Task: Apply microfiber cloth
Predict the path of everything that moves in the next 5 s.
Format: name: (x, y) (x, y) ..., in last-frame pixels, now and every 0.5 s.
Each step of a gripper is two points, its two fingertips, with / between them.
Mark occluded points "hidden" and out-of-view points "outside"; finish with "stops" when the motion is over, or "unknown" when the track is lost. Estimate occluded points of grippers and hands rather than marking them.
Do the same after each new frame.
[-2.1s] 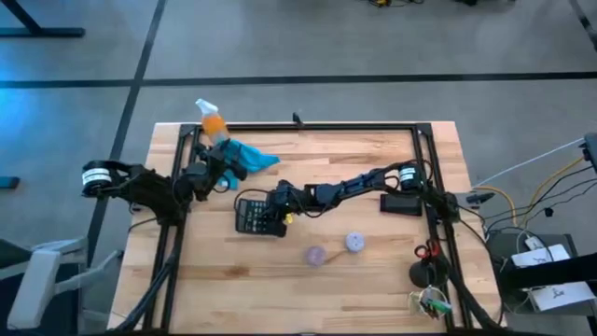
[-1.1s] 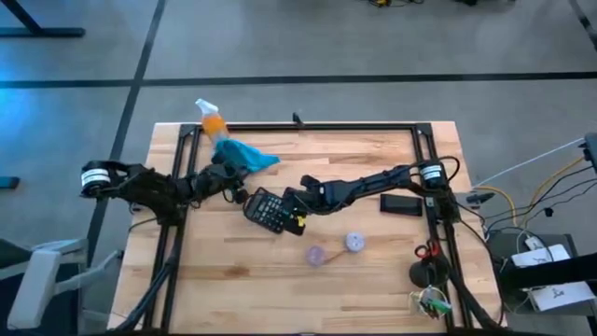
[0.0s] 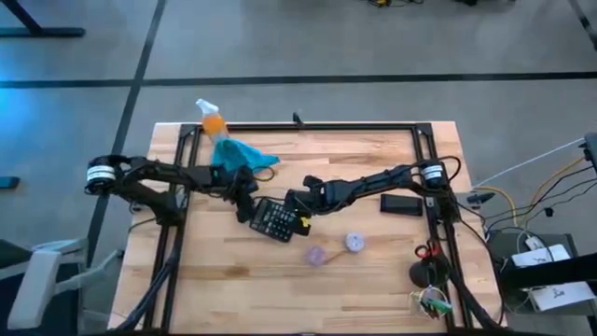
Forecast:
black calculator: (274, 220) (287, 225) (301, 227) (304, 228) (304, 228) stops
pale blue round container: (354, 242) (354, 242) (354, 242) (354, 242) hidden hidden hidden (335, 238) stops
left gripper: (257, 192)/(257, 188) (271, 214)/(271, 210) (286, 215)/(287, 212) (280, 222)/(281, 218) (274, 220)/(275, 218) (271, 216)/(272, 213) (268, 211)/(269, 209) (267, 209)/(268, 207) (267, 210)/(268, 208) (267, 211)/(268, 209) (264, 225)/(267, 222)
right gripper: (285, 211)/(285, 207) (285, 214)/(285, 210) (300, 220)/(300, 216) (321, 235)/(321, 232) (325, 242)/(325, 239) (319, 236)/(319, 233) (313, 231)/(313, 228) (307, 228)/(307, 225) (300, 227)/(300, 224) (293, 227)/(293, 224) (300, 230)/(300, 227)

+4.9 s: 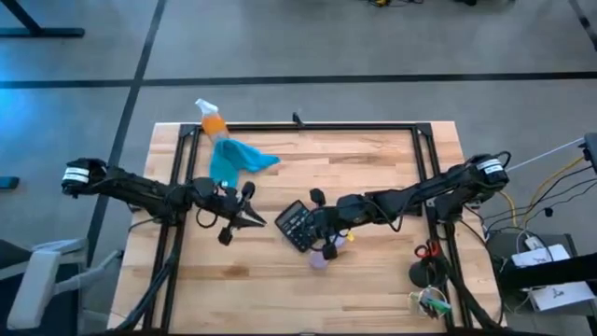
left gripper: (264, 226)/(267, 223) (266, 222)/(270, 212) (269, 219)/(272, 203) (265, 218)/(268, 203) (255, 214)/(258, 203) (248, 212)/(250, 202) (247, 209)/(249, 200) (245, 206)/(247, 195) (242, 201)/(244, 191) (240, 199)/(241, 192) (238, 200)/(239, 194)
right gripper: (300, 230)/(300, 227) (300, 231)/(300, 228) (300, 231)/(300, 229) (301, 227)/(301, 224) (305, 220)/(305, 217) (311, 215)/(311, 212) (318, 211)/(318, 208) (326, 207)/(327, 200) (339, 207)/(340, 196) (356, 209)/(356, 200) (366, 206)/(366, 201)

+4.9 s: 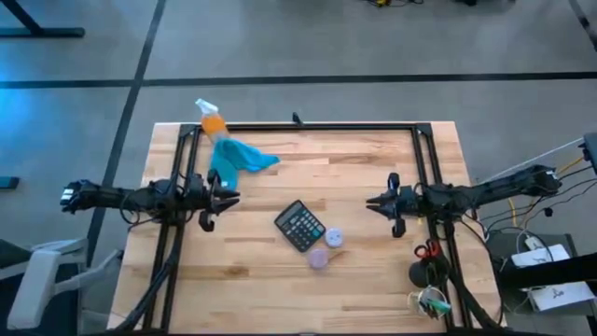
right gripper: (366, 206)/(366, 201) (367, 205)/(368, 203) (372, 203)/(372, 202) (374, 200)/(374, 197) (376, 196)/(376, 193) stops

